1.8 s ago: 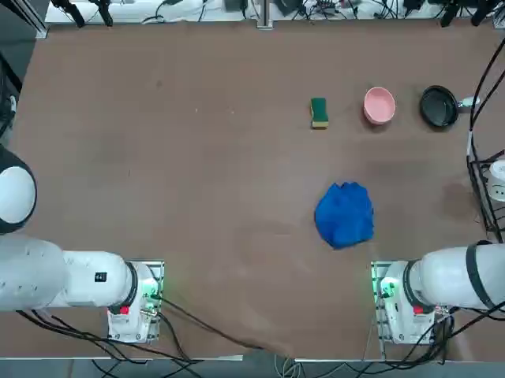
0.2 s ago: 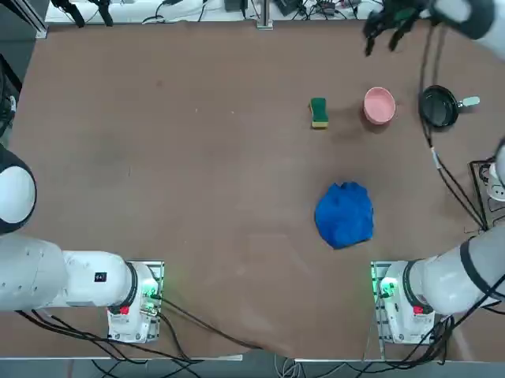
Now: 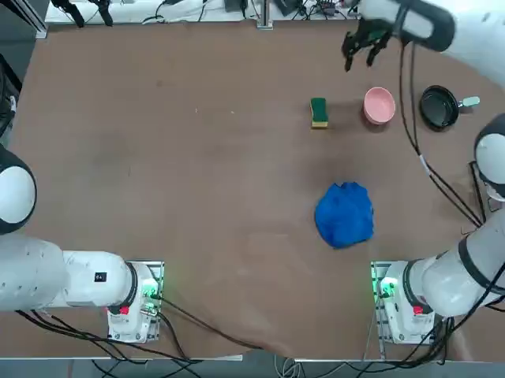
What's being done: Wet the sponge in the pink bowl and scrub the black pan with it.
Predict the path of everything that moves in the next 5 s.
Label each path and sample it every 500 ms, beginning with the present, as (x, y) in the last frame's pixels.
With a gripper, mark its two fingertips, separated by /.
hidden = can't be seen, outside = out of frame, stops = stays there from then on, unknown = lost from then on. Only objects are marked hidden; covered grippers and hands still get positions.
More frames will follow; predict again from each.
green and yellow sponge: (319, 113) (319, 113) (319, 113) (319, 113) (319, 113) (319, 112) (320, 107) (346, 91) (371, 93) (380, 102) (380, 105)
right gripper: (347, 71)/(369, 65) (319, 95)/(340, 92) (309, 112)/(329, 109) (309, 116)/(328, 113) (309, 118)/(328, 116) (310, 119)/(326, 117) (313, 113)/(325, 112) (339, 95)/(351, 94) (365, 97)/(377, 97) (373, 106)/(385, 106) (374, 109)/(386, 109)

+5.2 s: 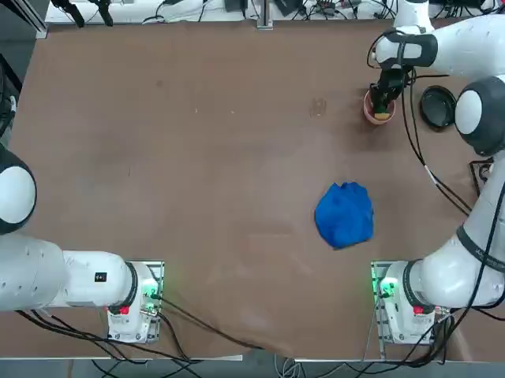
green and yellow sponge: (380, 106) (380, 108) (380, 108) (395, 96) (411, 95) (427, 103) (441, 109) (447, 111) (446, 109) (438, 106) (435, 106)
right gripper: (374, 109)/(386, 109) (372, 112)/(384, 113) (372, 111)/(384, 113) (388, 99)/(400, 101) (405, 97)/(416, 99) (422, 104)/(432, 107) (436, 110)/(446, 113) (442, 112)/(451, 115) (442, 110)/(450, 113) (432, 107)/(442, 110) (429, 107)/(440, 110)

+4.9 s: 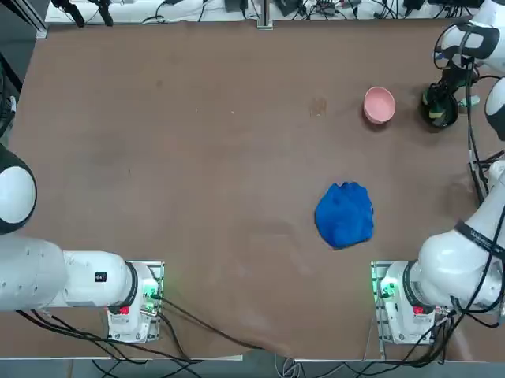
green and yellow sponge: (433, 105) (440, 111) (445, 112) (445, 106) (435, 102) (431, 106) (433, 111) (436, 110) (440, 108) (443, 106) (437, 104)
right gripper: (428, 106)/(438, 109) (435, 112)/(444, 116) (441, 113)/(450, 117) (440, 107)/(449, 111) (430, 103)/(440, 106) (426, 107)/(436, 110) (428, 112)/(438, 115) (432, 111)/(441, 114) (435, 109)/(444, 112) (438, 107)/(447, 110) (432, 104)/(442, 108)

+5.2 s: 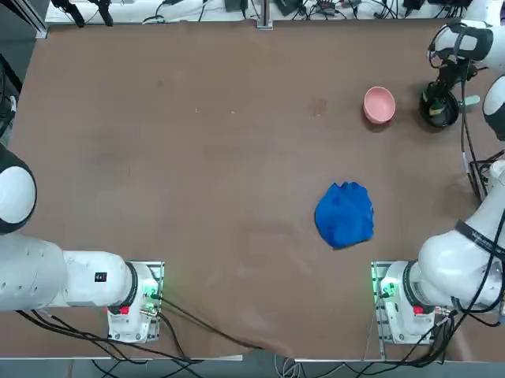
green and yellow sponge: (433, 102) (430, 92) (428, 82) (403, 71) (366, 72) (344, 83) (329, 98) (317, 109) stops
right gripper: (428, 103)/(438, 106) (425, 93)/(435, 96) (422, 84)/(432, 85) (397, 74)/(408, 75) (360, 75)/(371, 76) (338, 87)/(350, 87) (323, 102)/(334, 102) (311, 112)/(323, 111) (310, 107)/(326, 105) (309, 102)/(328, 99) (326, 68)/(347, 66)

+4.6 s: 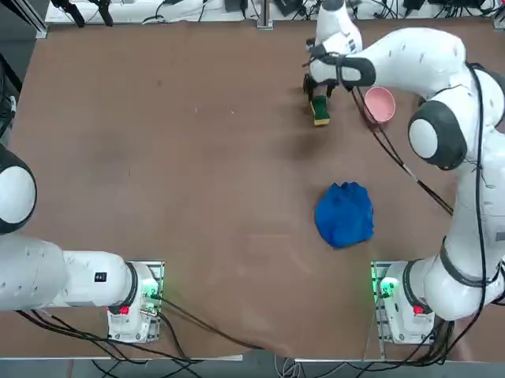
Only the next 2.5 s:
right gripper: (309, 101)/(329, 98) (331, 57)/(353, 55) (368, 41)/(392, 37) (399, 27)/(426, 22) (413, 23)/(442, 22) (424, 31)/(452, 30)

